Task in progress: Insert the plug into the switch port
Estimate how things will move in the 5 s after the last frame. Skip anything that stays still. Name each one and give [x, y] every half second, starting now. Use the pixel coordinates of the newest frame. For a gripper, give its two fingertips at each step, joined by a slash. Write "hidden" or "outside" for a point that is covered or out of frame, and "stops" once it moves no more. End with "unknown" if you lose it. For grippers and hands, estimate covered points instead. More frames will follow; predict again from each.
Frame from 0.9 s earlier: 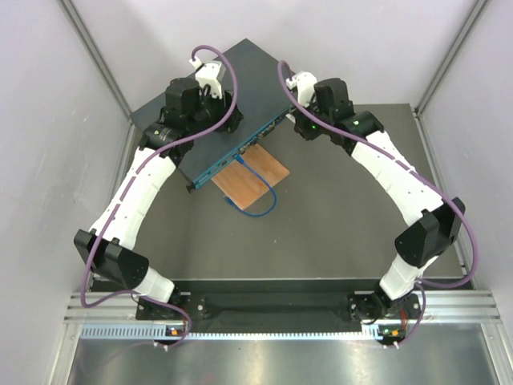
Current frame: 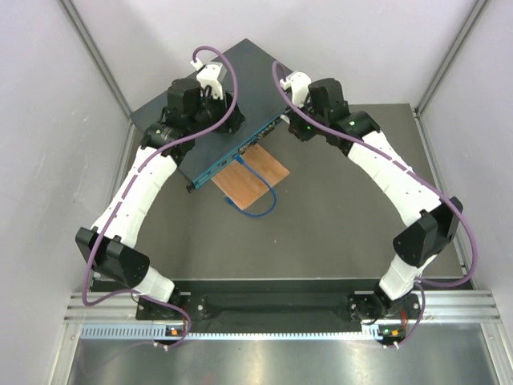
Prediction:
robot's right gripper: [291, 129]/[293, 128] [290, 129]/[292, 128] [289, 127]/[290, 125] [285, 124]/[287, 123] [278, 124]/[284, 119] [284, 133]/[297, 121] [293, 123]/[299, 119] [288, 124]/[293, 120] [285, 119]/[288, 117] [283, 118]/[285, 117] [282, 117]/[282, 116]

